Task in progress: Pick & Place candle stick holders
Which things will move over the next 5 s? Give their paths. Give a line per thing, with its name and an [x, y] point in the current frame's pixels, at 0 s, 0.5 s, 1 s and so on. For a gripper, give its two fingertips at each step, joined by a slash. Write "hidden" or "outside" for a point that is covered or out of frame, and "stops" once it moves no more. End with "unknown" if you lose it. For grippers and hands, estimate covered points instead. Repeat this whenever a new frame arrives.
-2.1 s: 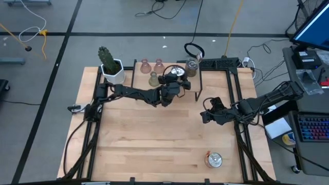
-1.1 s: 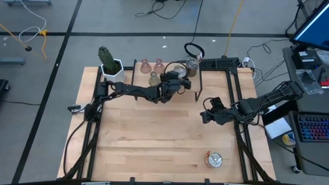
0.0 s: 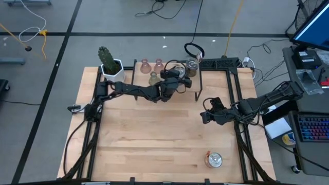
robot's left gripper: [176, 66]/[188, 70] [176, 63]/[189, 68] [179, 72]/[192, 79] [173, 82]/[187, 89] [168, 83]/[182, 89] [171, 87]/[185, 92] [181, 81]/[185, 83] [183, 80]/[183, 80] [182, 75]/[182, 75] stops

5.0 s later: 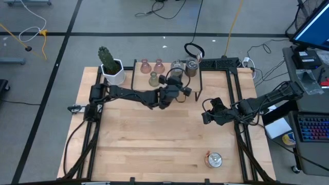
robot's left gripper: [181, 74]/[182, 74] [179, 74]/[179, 74] [179, 72]/[179, 72] [183, 83]/[183, 83] [173, 105]/[174, 106] [158, 113]/[158, 113] [150, 116]/[150, 116] [147, 111]/[147, 112] stops
robot's right gripper: [201, 114]/[202, 114] [201, 114]/[202, 114] [201, 114]/[202, 114] [205, 119]/[206, 118] [206, 125]/[206, 124] [211, 146]/[211, 146] [217, 151]/[217, 151] [226, 154]/[227, 154] [228, 155]/[230, 154] [221, 159]/[225, 156] [220, 158]/[225, 156]

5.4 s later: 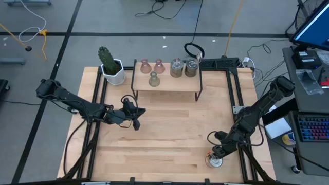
orange candle jar with silver lid: [214, 160] [212, 157] [211, 155] [212, 151] [212, 149] [211, 143] stops
robot's right gripper: [220, 157]/[225, 155] [218, 152]/[219, 152] [219, 149]/[219, 149] [219, 143]/[219, 143] [218, 143]/[218, 143] [218, 137]/[218, 137] [217, 136]/[217, 136] [217, 139]/[219, 138] stops

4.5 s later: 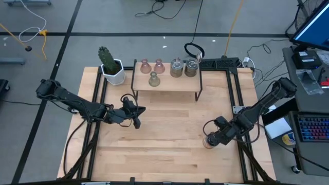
orange candle jar with silver lid: [211, 141] [211, 141] [210, 145] [210, 144] [209, 138] [208, 133] [204, 128] [203, 128] [203, 129] stops
robot's left gripper: [146, 108]/[147, 109] [146, 108]/[147, 109] [146, 108]/[147, 109] [146, 107]/[146, 108] [146, 106]/[146, 107] [146, 106]/[146, 107] [146, 106]/[146, 107] [146, 106]/[146, 107] [147, 106]/[148, 107] [149, 108]/[149, 109] [162, 111]/[163, 113]
robot's right gripper: [217, 139]/[219, 137] [217, 139]/[219, 138] [218, 140]/[218, 140] [219, 138]/[219, 137] [217, 132]/[217, 132] [215, 128]/[215, 128] [212, 125]/[212, 125] [210, 122]/[210, 122] [208, 124]/[208, 124] [205, 123]/[205, 123] [204, 124]/[206, 123]

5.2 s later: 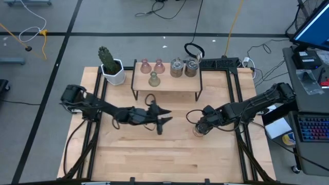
orange candle jar with silver lid: [200, 129] [197, 131] [196, 131] [197, 129] [195, 119] [190, 98] [189, 83] [188, 81] stops
robot's left gripper: [171, 112]/[172, 117] [174, 114]/[176, 121] [174, 114]/[176, 121] [174, 114]/[176, 121] [170, 116]/[173, 123] stops
robot's right gripper: [205, 125]/[207, 123] [204, 127]/[207, 125] [205, 127]/[206, 126] [205, 125]/[205, 125] [200, 115]/[200, 115] [195, 90]/[195, 90] [194, 74]/[194, 74] [192, 72]/[192, 72] [189, 71]/[190, 70] stops

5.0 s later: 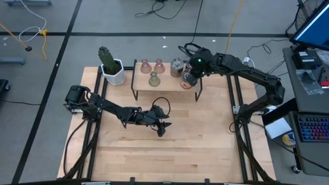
robot's left gripper: [169, 117]/[172, 124] [170, 117]/[172, 123] [170, 117]/[172, 123] [170, 117]/[172, 123] [170, 117]/[172, 123] [170, 117]/[172, 123] [170, 117]/[172, 123] [165, 110]/[166, 117] [146, 107]/[147, 115] [135, 104]/[136, 112] [133, 104]/[133, 111]
robot's right gripper: [189, 71]/[190, 70] [184, 73]/[184, 73] [183, 75]/[183, 75] [183, 74]/[183, 74] [190, 72]/[190, 72] [190, 74]/[190, 74] [191, 72]/[191, 72] [205, 77]/[205, 77] [212, 86]/[212, 86] [215, 92]/[215, 92] [213, 95]/[213, 95]

